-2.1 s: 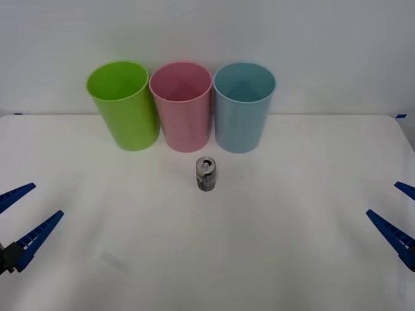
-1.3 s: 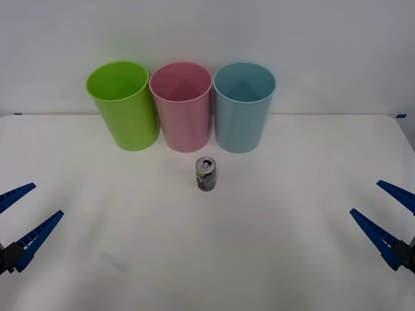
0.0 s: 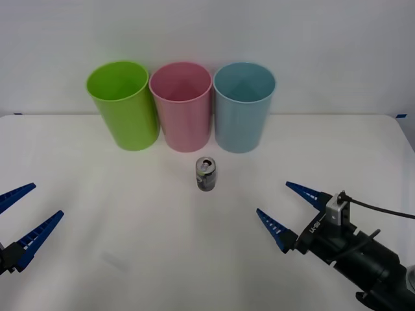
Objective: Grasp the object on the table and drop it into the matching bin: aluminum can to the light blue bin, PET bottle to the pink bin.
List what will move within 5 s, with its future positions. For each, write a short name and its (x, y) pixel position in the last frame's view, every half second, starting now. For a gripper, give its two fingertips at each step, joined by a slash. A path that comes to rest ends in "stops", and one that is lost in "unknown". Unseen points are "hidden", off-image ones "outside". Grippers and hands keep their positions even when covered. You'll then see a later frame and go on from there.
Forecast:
black aluminum soda can: (206, 174) (206, 174) (206, 174) (206, 174) (206, 174) (206, 174) (207, 173) (208, 173) (208, 173) (227, 173) (253, 165)
robot's right gripper: (258, 208)/(285, 184) (229, 198)/(256, 176) (212, 193)/(239, 173) (195, 186)/(223, 167) (190, 179)/(218, 160) (190, 177)/(217, 159) (195, 173)/(213, 161) (202, 169)/(205, 168) (202, 170)/(204, 168) (218, 170)/(221, 168) (242, 162)/(245, 160)

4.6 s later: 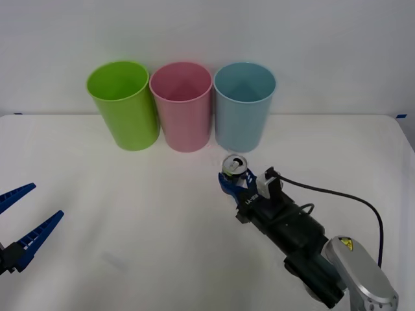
black aluminum soda can: (233, 174) (258, 162) (275, 132) (281, 96) (275, 67) (262, 52) (248, 45) hidden hidden hidden hidden
robot's right gripper: (224, 169)/(227, 167) (246, 158)/(249, 157) (265, 128)/(268, 126) (267, 89)/(270, 87) (264, 58)/(267, 57) (248, 45)/(251, 44) (240, 40)/(243, 39) (234, 42)/(251, 37) (228, 47)/(266, 34) (240, 66)/(276, 48) (255, 109)/(289, 85)

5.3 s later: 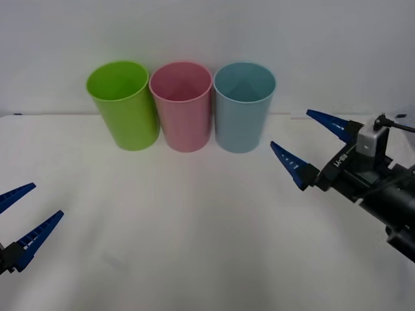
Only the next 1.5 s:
robot's right gripper: (276, 142)/(309, 114) (312, 188)/(345, 153) (334, 224)/(364, 188) (348, 244)/(379, 209)

